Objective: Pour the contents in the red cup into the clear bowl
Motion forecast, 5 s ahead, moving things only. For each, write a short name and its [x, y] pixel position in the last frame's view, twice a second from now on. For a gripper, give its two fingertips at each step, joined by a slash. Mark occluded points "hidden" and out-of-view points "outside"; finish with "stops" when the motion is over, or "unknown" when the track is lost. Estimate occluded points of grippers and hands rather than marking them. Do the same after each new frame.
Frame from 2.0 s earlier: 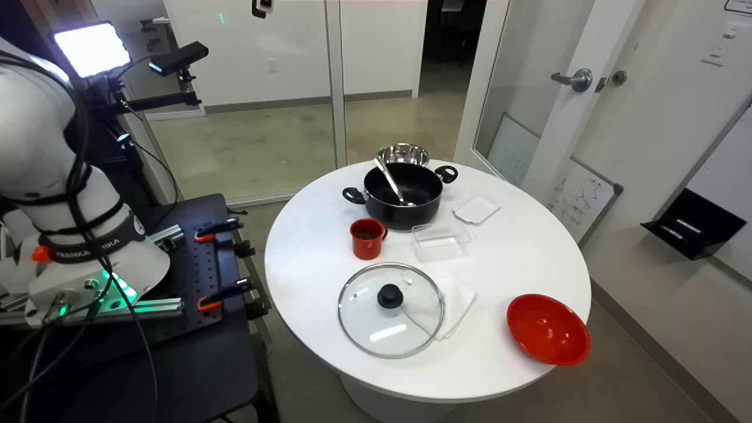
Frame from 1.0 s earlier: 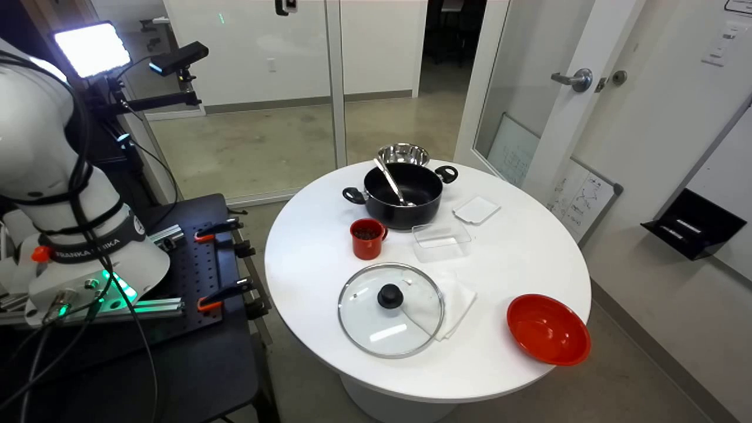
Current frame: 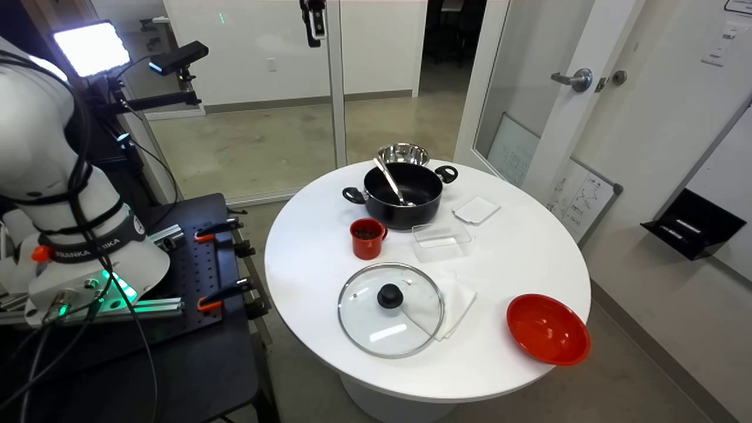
gripper: [323, 38]/[318, 47] [323, 41]/[320, 49] [334, 72]/[337, 60] [374, 118]/[382, 97] [372, 151]/[389, 129] [363, 171]/[381, 152] [356, 199]/[378, 181] [344, 197]/[365, 179] [344, 200]/[365, 182] [351, 238]/[365, 219] [371, 246]/[375, 220]

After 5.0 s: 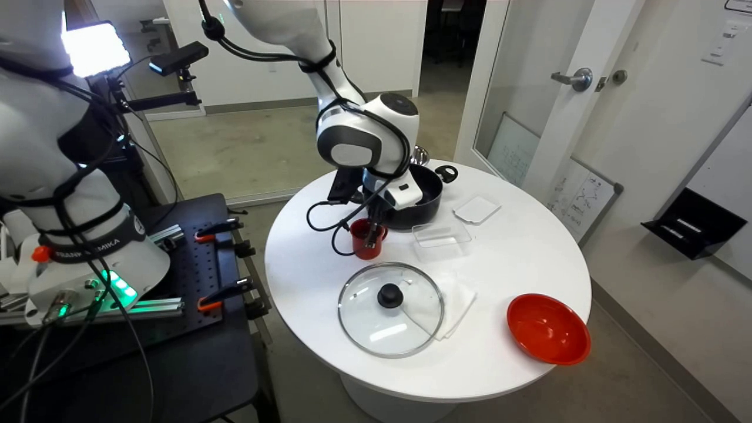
gripper: [371, 246]/[375, 220] [366, 259]/[363, 236] [368, 251]/[359, 229] [382, 252]/[373, 227] [382, 254]/[370, 230] [384, 257]/[372, 233] [389, 260]/[377, 236] [386, 263]/[376, 243] [385, 263]/[376, 245] [381, 258]/[376, 249] [379, 254]/[378, 252]

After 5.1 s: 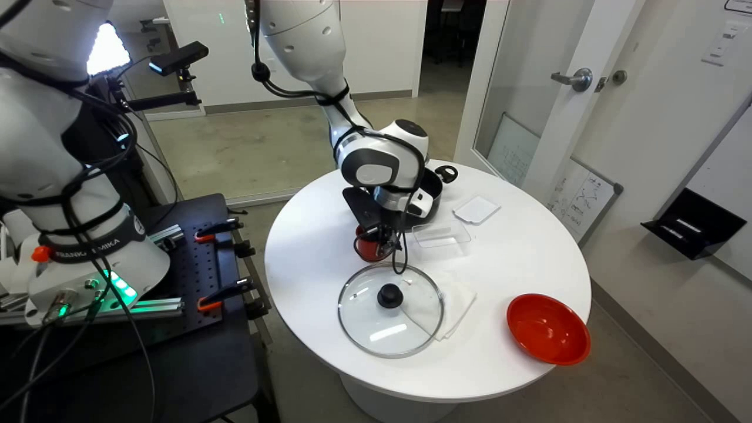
red cup: [371, 241] [379, 238] [386, 236] [396, 231] [416, 219] [435, 224] [443, 229] [452, 221] [451, 230] stops
gripper: [379, 254]/[378, 252] [380, 255]/[379, 253] [374, 249]/[373, 247] [403, 240]/[402, 239] [419, 223]/[418, 222] [438, 227]/[438, 226] [445, 234]/[444, 233] [453, 225]/[453, 224] [451, 234]/[451, 233] stops

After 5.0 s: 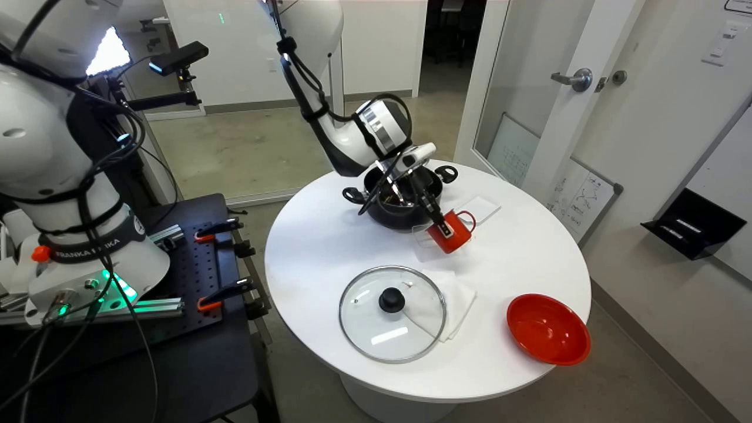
red cup: [450, 231] [452, 226] [456, 218] [452, 214] [446, 212] [443, 213] [442, 214] [442, 213] [445, 211] [449, 210] [454, 208]
gripper: [451, 234]/[450, 233] [454, 230]/[453, 230] [459, 221]/[459, 220] [457, 215]/[456, 214] [450, 214]/[449, 214] [448, 213]/[446, 213] [448, 214]/[446, 214] [448, 214]/[446, 214] [451, 210]/[449, 210] [456, 205]/[454, 205] [462, 205]/[460, 205]

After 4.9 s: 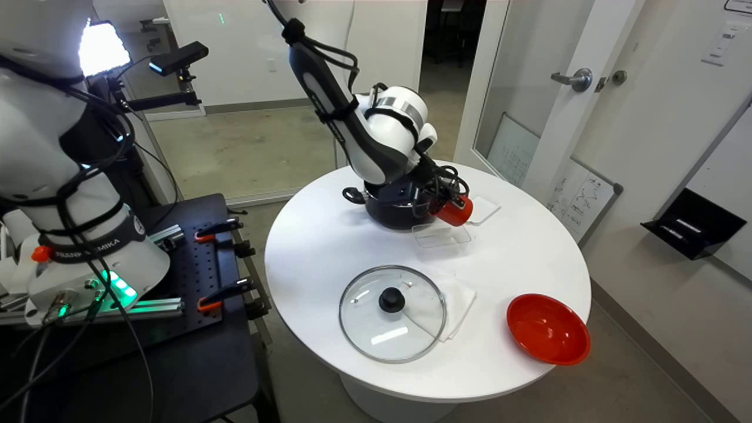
red cup: [454, 208] [459, 209] [465, 208] [472, 205] [478, 203] [477, 211] [476, 209] [474, 216] stops
gripper: [461, 205]/[458, 205] [469, 205]/[466, 206] [473, 196]/[470, 197] [476, 189]/[474, 190] [487, 195]/[484, 196] [486, 208]/[483, 209] [484, 199]/[482, 200] [481, 209]/[479, 210] [477, 213]/[475, 214] stops

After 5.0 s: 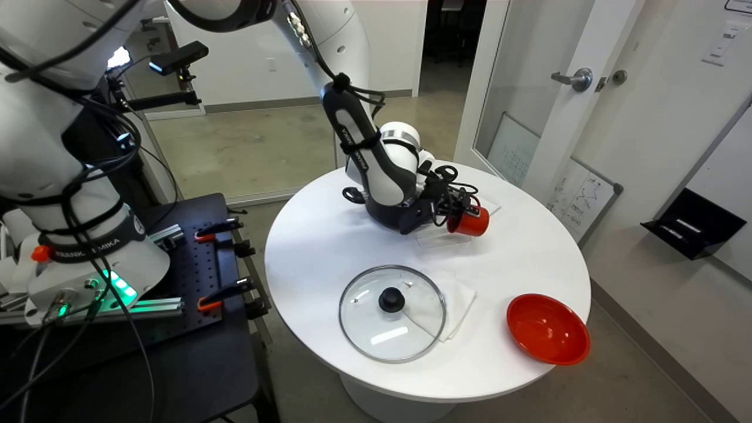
red cup: [469, 219] [466, 216] [455, 210] [451, 212] [448, 213] [446, 214] [451, 214] [456, 214] stops
gripper: [477, 213]/[475, 214] [474, 209]/[472, 210] [461, 202]/[460, 204] [451, 203]/[450, 204] [448, 203]/[446, 205] [452, 205]/[450, 207] [459, 208]/[457, 209] [467, 208]/[465, 209] [464, 205]/[463, 207] stops

